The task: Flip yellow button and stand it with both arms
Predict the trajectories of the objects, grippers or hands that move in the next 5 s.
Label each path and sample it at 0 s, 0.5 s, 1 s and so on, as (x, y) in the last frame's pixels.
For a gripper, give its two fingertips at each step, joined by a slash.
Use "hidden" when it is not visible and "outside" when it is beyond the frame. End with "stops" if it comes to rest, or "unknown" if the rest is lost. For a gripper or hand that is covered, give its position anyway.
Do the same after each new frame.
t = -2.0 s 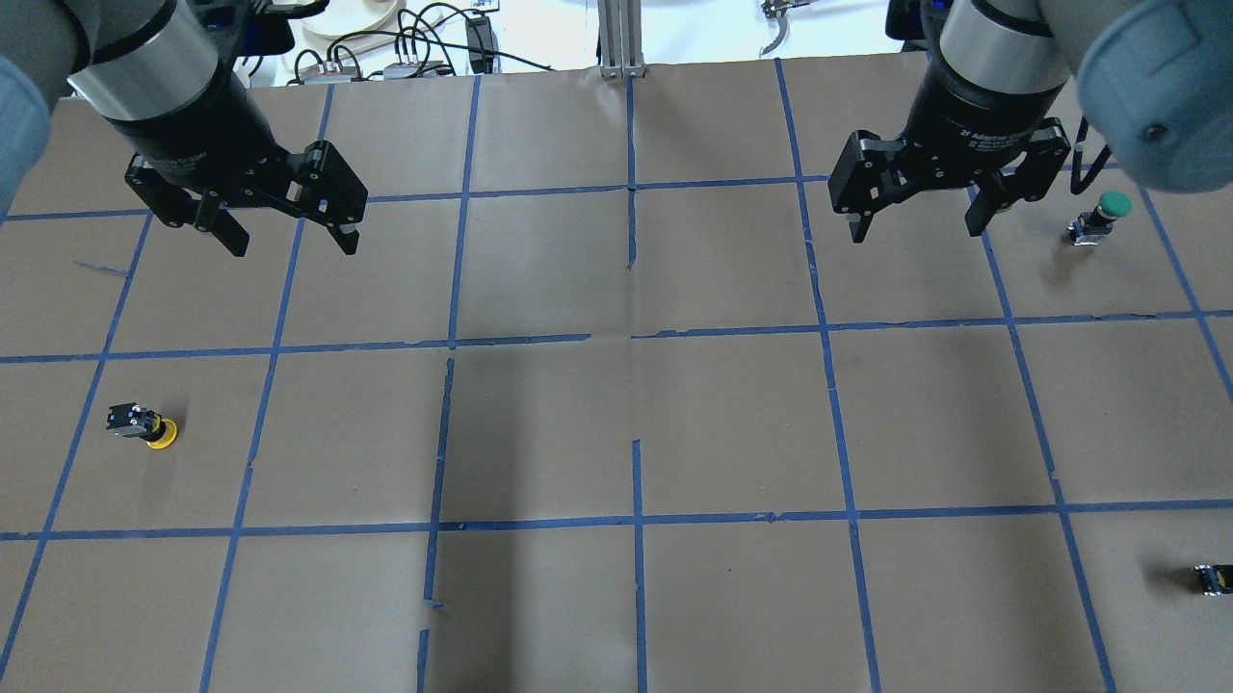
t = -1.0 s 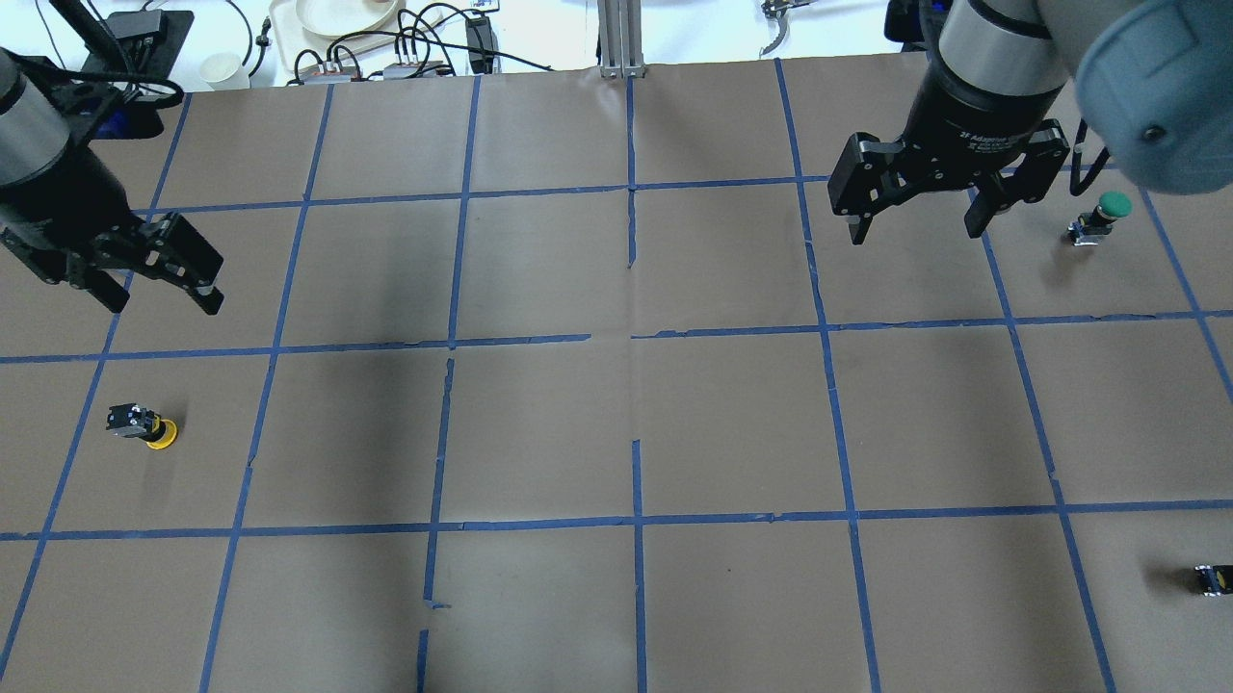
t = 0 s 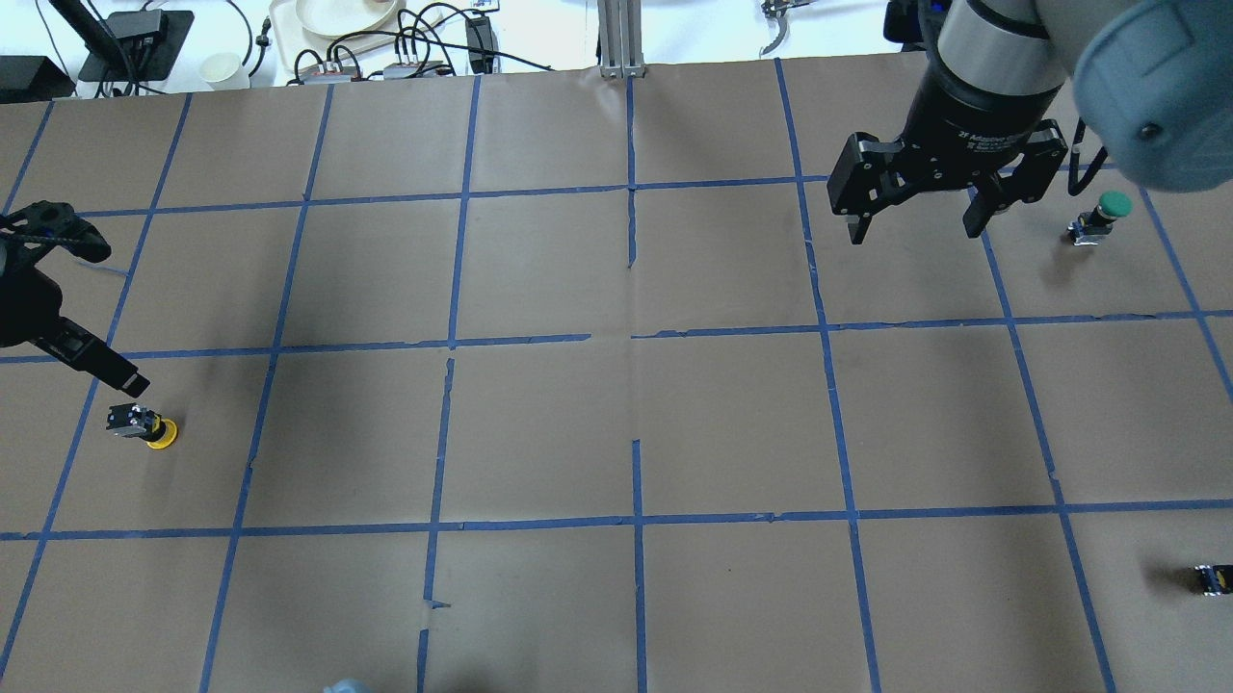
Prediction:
yellow push button: (143, 425) (143, 425) (141, 426) (136, 429) (140, 429) (143, 428) (143, 425) (143, 425) (143, 425) (144, 425) (164, 397)
robot's left gripper: (86, 357)/(140, 388) (102, 365)/(133, 413) (124, 369)/(128, 429) (121, 380)/(121, 441) (125, 377)/(126, 437) (121, 370)/(124, 430) (118, 367)/(119, 427) (120, 386)/(118, 445) (118, 404)/(112, 458) (125, 413)/(120, 442) (142, 385)/(140, 407)

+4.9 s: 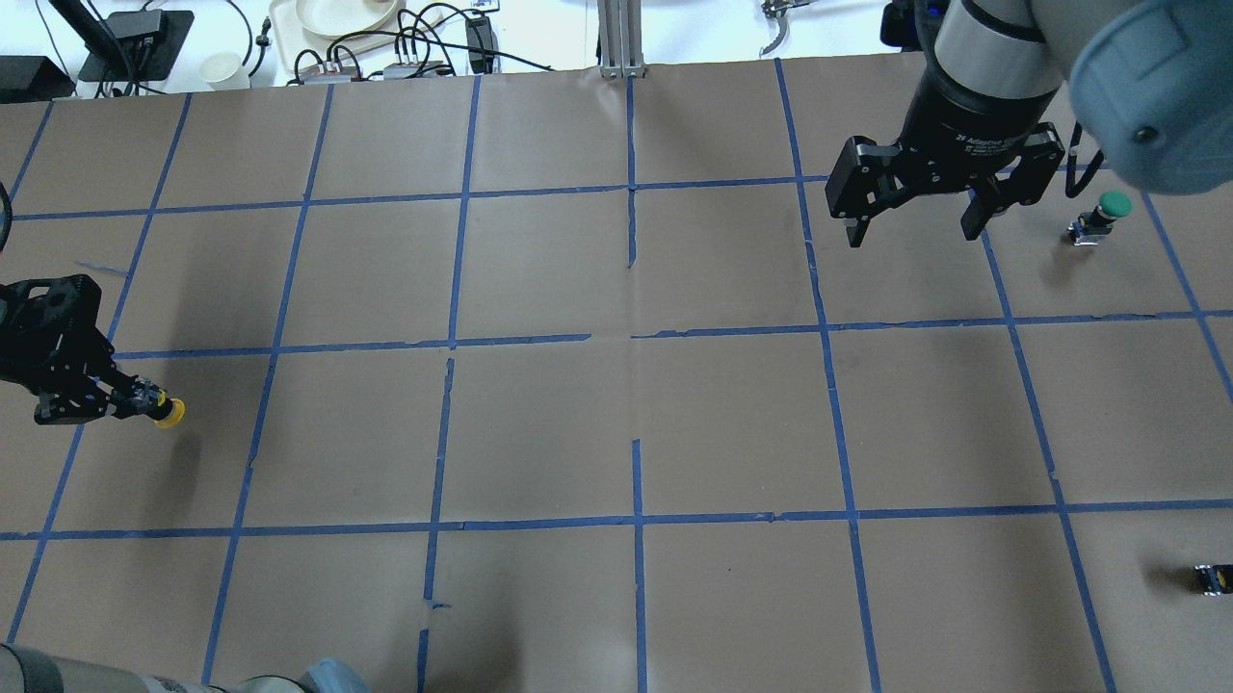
yellow push button: (150, 404) (207, 381) (308, 365) (429, 328) (552, 291) (624, 274) (675, 263) (701, 255) (716, 248) stops
robot's left gripper: (133, 391)/(130, 414) (182, 372)/(182, 392) (285, 367)/(284, 381) (415, 335)/(411, 340) (541, 300)/(538, 297) (635, 297)/(635, 291) (668, 289)/(670, 282) (694, 273)/(697, 264) (705, 274)/(708, 264) stops
robot's right gripper: (859, 240)/(966, 234) (860, 240)/(967, 234) (859, 239)/(966, 234) (864, 236)/(970, 232) (898, 229)/(998, 252) (821, 199)/(894, 282) (786, 168)/(843, 276) (762, 159)/(811, 268) (747, 168)/(796, 276) (731, 183)/(781, 285) (730, 217)/(758, 274)

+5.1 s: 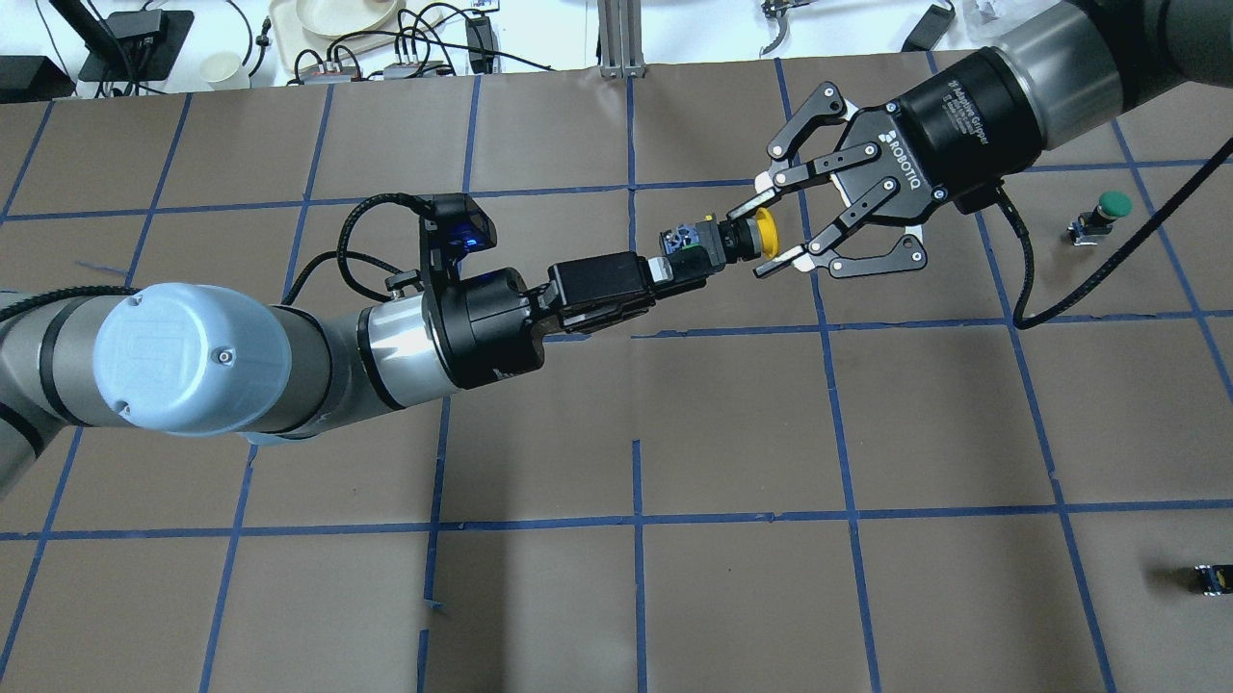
yellow push button: (721, 244) (771, 268) (822, 292) (905, 322) (1030, 361) (1117, 367) (1156, 381) (1163, 394) (1159, 402) stops
robot's left gripper: (706, 270)/(709, 261) (701, 272)/(705, 254) (658, 257)/(655, 215) (572, 247)/(562, 191) (513, 210)/(506, 148) (465, 234)/(478, 195) (398, 256)/(434, 247) (344, 234)/(393, 250) (320, 218)/(386, 230) (279, 176)/(358, 189) (309, 183)/(395, 198)
robot's right gripper: (731, 225)/(754, 273) (732, 228)/(757, 276) (779, 241)/(808, 284) (901, 304)/(941, 328) (1028, 351)/(1066, 357) (1123, 353)/(1159, 351) (1153, 368)/(1188, 363) (1163, 378)/(1198, 372) (1153, 390)/(1194, 383) (1153, 390)/(1229, 380) (1136, 288)/(1219, 272)

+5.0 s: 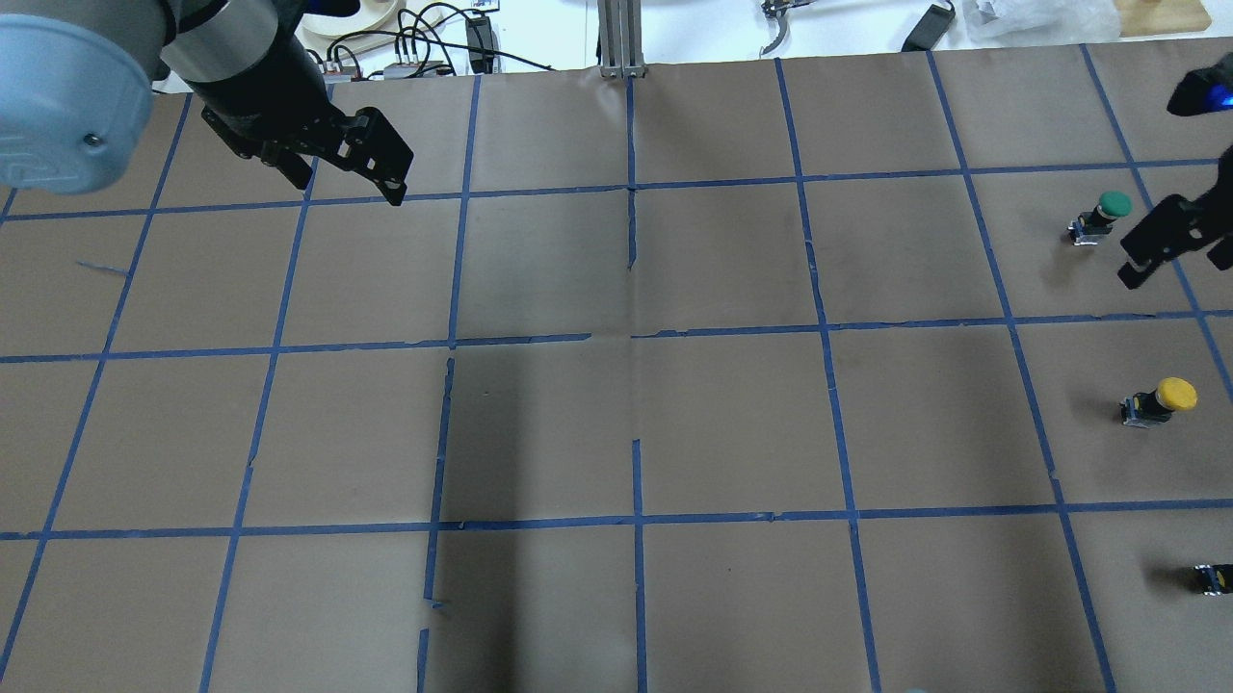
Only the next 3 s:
robot's left gripper: (309, 183)/(395, 198) (296, 215)/(389, 231) (283, 227)/(379, 234) (245, 228)/(344, 226) (234, 227)/(336, 224) (242, 226)/(344, 222) (255, 232)/(357, 226)
robot's right gripper: (1136, 288)/(1219, 272) (979, 201)/(1077, 176) (885, 211)/(995, 194) (867, 220)/(977, 205) stops

